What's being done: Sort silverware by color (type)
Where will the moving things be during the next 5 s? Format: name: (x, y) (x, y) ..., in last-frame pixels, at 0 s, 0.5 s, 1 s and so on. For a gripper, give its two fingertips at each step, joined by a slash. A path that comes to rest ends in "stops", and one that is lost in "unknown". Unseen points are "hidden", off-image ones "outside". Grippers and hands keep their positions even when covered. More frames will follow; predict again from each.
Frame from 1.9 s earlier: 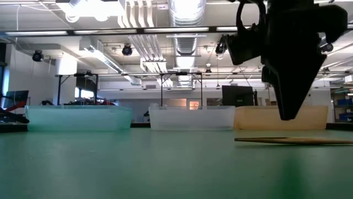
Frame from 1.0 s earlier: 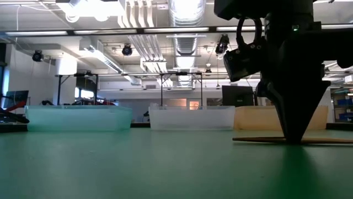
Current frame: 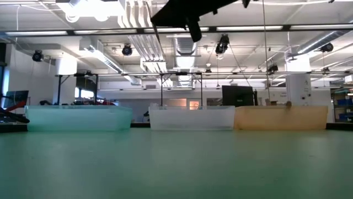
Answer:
wooden chopstick: (157, 34) (149, 23) (130, 22) (121, 24) (119, 24) (115, 25) (105, 20) (96, 46) (91, 86) hidden hidden
robot's left gripper: outside (93, 3)/outside (102, 23)/(109, 18) (105, 20)/(113, 14) (112, 13)/(120, 6) (116, 13)/(119, 11) (114, 17)/(114, 17) (92, 60)/(92, 60) (89, 92)/(89, 93) (91, 98)/(90, 99) (120, 45)/(120, 45)
robot's right gripper: (153, 25)/(153, 25) (149, 3)/(149, 4) (132, 3)/(132, 3) (124, 0)/(124, 1) outside outside outside (135, 21)/(136, 22) (147, 33)/(147, 34) (181, 32)/(184, 37) (233, 39)/(234, 42)

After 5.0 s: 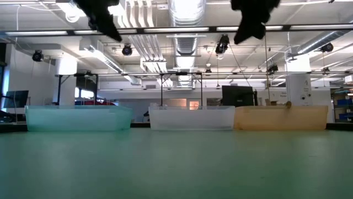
robot's left gripper: (120, 45)/(120, 45) (124, 2)/outside (121, 7)/(122, 3) outside outside (123, 31)/(121, 25) (128, 57)/(127, 54) (107, 62)/(104, 58) (101, 50)/(100, 47) (96, 65)/(96, 63) (96, 66)/(97, 64)
robot's right gripper: (233, 39)/(234, 42) (233, 51)/(234, 55) (246, 60)/(248, 64) (254, 63)/(256, 67) (259, 79)/(262, 83) (262, 87)/(264, 90) stops

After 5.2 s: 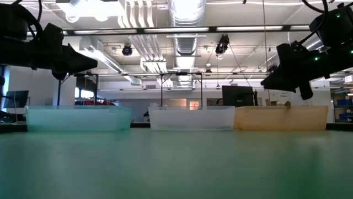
robot's right gripper: (262, 87)/(265, 90) (270, 85)/(273, 86) (276, 79)/(278, 79) stops

